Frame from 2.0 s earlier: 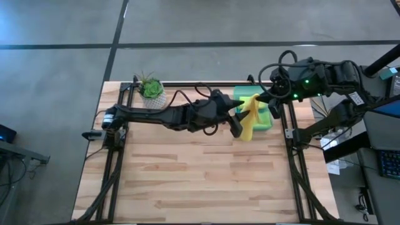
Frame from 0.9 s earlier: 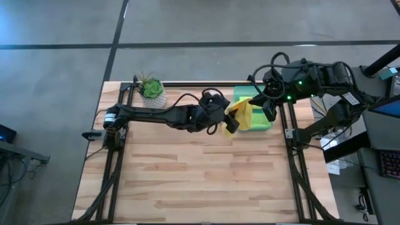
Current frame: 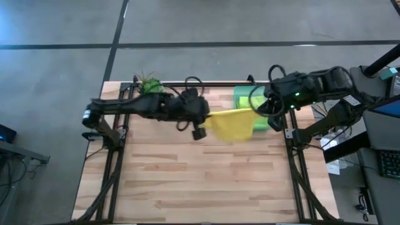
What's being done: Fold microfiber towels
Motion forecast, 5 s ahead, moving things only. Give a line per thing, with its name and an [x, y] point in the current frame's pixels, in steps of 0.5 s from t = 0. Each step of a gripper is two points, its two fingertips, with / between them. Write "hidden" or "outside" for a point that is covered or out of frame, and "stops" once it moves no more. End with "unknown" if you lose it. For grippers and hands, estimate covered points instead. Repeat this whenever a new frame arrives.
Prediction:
yellow microfiber towel: [232, 123] [212, 164] [192, 206] [191, 178] [190, 149] [190, 148] [190, 147] [190, 147] [190, 148] [190, 151] [189, 155]
robot's left gripper: [211, 113]/[211, 113] [186, 161]/[186, 161] [185, 193]/[185, 193] [189, 145]/[189, 145] [189, 123]/[191, 131] [176, 119]/[178, 131] [182, 124]/[181, 135] [184, 127]/[184, 128] [184, 129]/[184, 129] [184, 136]/[184, 136] [182, 139]/[182, 139]
robot's right gripper: [256, 111]/[256, 111] [239, 152]/[239, 152] [245, 185]/[245, 185] [242, 178]/[242, 178] [224, 161]/[224, 161] [213, 154]/[213, 154] [211, 159]/[211, 159] [212, 162]/[212, 162] [207, 140]/[208, 140] [193, 136]/[196, 126] [190, 140]/[192, 132]

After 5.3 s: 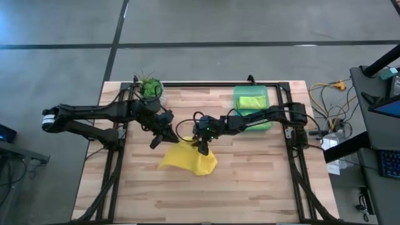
yellow microfiber towel: [189, 157] [183, 156] [176, 154] [190, 166] [218, 187] [235, 196] [235, 186] [230, 165] [234, 152] [240, 148] [244, 145]
robot's left gripper: [180, 142]/[180, 142] [162, 142]/[162, 142] [153, 137]/[153, 137] [154, 138]/[154, 138] [154, 182]/[154, 182] [170, 199]/[170, 199] [203, 142]/[203, 143] [231, 134]/[234, 146] [240, 127]/[245, 137] [244, 126]/[248, 133] [241, 123]/[246, 129]
robot's right gripper: [192, 144]/[192, 139] [191, 148]/[191, 145] [193, 153]/[193, 151] [207, 147]/[207, 147] [252, 181]/[252, 181] [256, 189]/[256, 189] [244, 171]/[244, 171] [237, 147]/[237, 147] [247, 142]/[247, 142] [250, 138]/[250, 138] [248, 137]/[248, 137]

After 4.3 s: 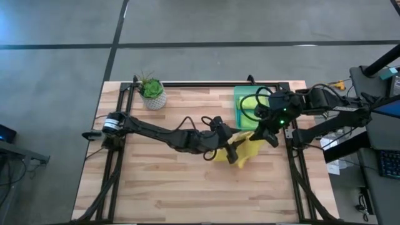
yellow microfiber towel: [239, 149] [243, 146] [248, 144] [254, 144] [253, 145] [254, 149] [239, 168] [224, 187] [212, 200] [212, 186] [211, 173]
robot's left gripper: [241, 129]/[245, 137] [244, 125]/[249, 131] [240, 123]/[246, 129] [242, 128]/[247, 134] [239, 132]/[242, 136] [219, 134]/[219, 134] [186, 144]/[186, 144] [175, 193]/[175, 193] [174, 173]/[174, 173] [175, 156]/[175, 156] [176, 148]/[176, 148]
robot's right gripper: [249, 139]/[249, 139] [247, 136]/[247, 136] [256, 136]/[256, 136] [263, 135]/[263, 135] [267, 133]/[267, 133] [277, 138]/[277, 138] [262, 142]/[262, 142] [257, 193]/[257, 193] [247, 184]/[247, 184] [240, 158]/[240, 158] [239, 146]/[239, 146]

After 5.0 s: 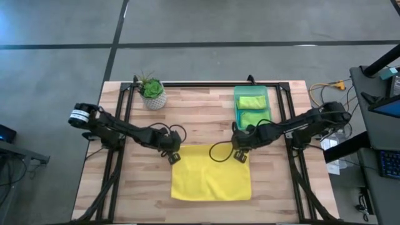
robot's left gripper: [176, 148]/[176, 148] [176, 144]/[178, 148] [166, 141]/[170, 148] [155, 165]/[157, 172] [166, 182]/[165, 189] [178, 198]/[175, 210] [178, 191]/[177, 201] [177, 197]/[177, 197] [178, 198]/[178, 198] stops
robot's right gripper: [239, 146]/[239, 146] [237, 145]/[238, 142] [239, 140]/[242, 135] [246, 183]/[246, 178] [251, 181]/[252, 178] [255, 188]/[254, 181] [259, 191]/[259, 185] [258, 201]/[257, 194] [250, 204]/[249, 197] [247, 201]/[246, 194] [245, 193]/[245, 187]

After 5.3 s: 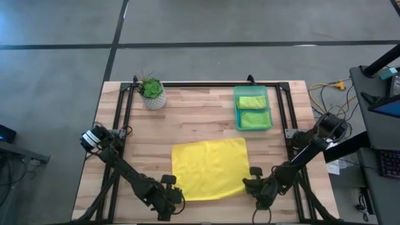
yellow microfiber towel: [210, 170] [214, 174] [215, 173] [214, 170] [214, 167] [212, 164] [212, 163] [212, 162] [212, 161] [212, 162] [210, 167]
robot's left gripper: [177, 200]/[177, 200] [178, 204]/[178, 204] [179, 189]/[179, 189] [181, 175]/[181, 175] [178, 170]/[178, 170] [175, 158]/[175, 158] [178, 152]/[178, 152] [174, 148]/[175, 150] [177, 143]/[180, 149] [182, 152]/[182, 153] [178, 169]/[178, 169]
robot's right gripper: [250, 192]/[250, 192] [255, 199]/[255, 199] [255, 185]/[255, 185] [250, 173]/[250, 173] [247, 163]/[247, 163] [244, 155]/[244, 155] [245, 151]/[245, 151] [245, 146]/[245, 145] [243, 144]/[245, 139] [249, 163]/[250, 160] [244, 163]/[246, 160]

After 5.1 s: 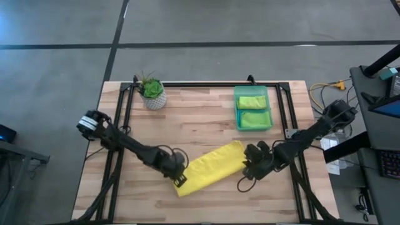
yellow microfiber towel: [210, 168] [210, 168] [210, 168] [210, 168] [210, 168] [210, 167] [200, 162] [191, 158] stops
robot's left gripper: [179, 174]/[179, 174] [197, 184]/[197, 184] [222, 158]/[222, 158] [233, 143]/[233, 143] [224, 139]/[224, 139] [233, 154]/[233, 154] [209, 137]/[209, 137] [190, 130]/[190, 130] [186, 149]/[186, 149] [165, 178]/[165, 178] [168, 186]/[168, 186]
robot's right gripper: [243, 162]/[245, 158] [238, 166]/[239, 163] [241, 171]/[241, 169] [243, 165]/[242, 164] [243, 160]/[243, 159] [243, 161]/[243, 159] [243, 161]/[243, 159] [241, 157]/[241, 156] [225, 179]/[224, 177] [209, 197]/[206, 189] [203, 194]/[197, 187]

